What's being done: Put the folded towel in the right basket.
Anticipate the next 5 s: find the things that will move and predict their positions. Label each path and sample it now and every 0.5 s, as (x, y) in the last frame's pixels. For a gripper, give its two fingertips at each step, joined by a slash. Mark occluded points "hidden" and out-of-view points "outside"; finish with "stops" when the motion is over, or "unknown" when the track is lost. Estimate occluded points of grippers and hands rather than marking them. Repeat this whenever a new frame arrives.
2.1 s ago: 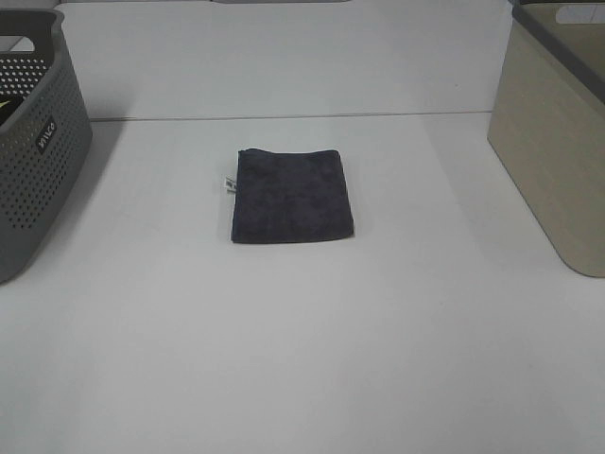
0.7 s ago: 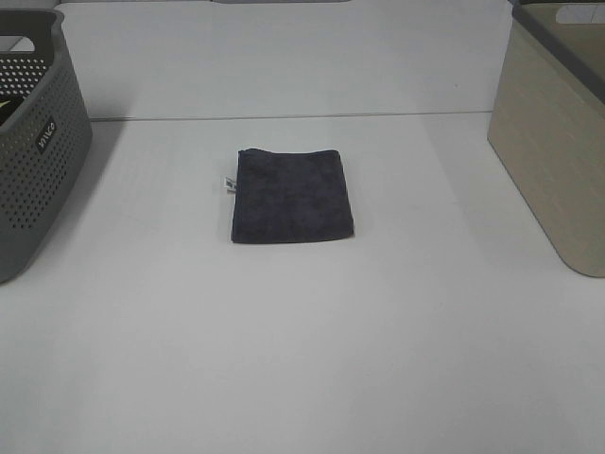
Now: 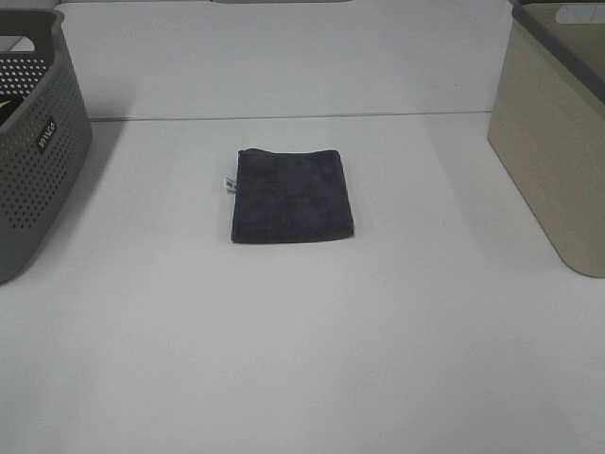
black robot gripper: outside outside outside outside outside outside outside (406, 69)/(454, 70) (363, 139)/(403, 149) (339, 174)/(374, 189) (317, 178)/(349, 192)

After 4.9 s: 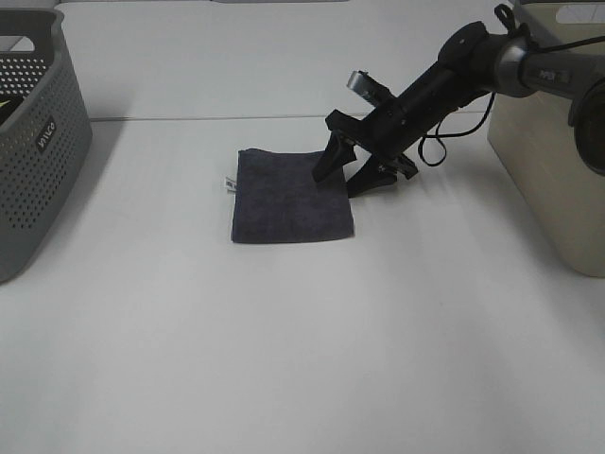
folded dark grey towel: (291, 197) (298, 185) (315, 160) (410, 70) (555, 26) hidden hidden hidden hidden hidden hidden
black robot gripper: (317, 181)/(351, 196) (322, 163)/(341, 168) (336, 132)/(341, 129) (392, 40)/(398, 37) outside outside outside outside outside outside outside

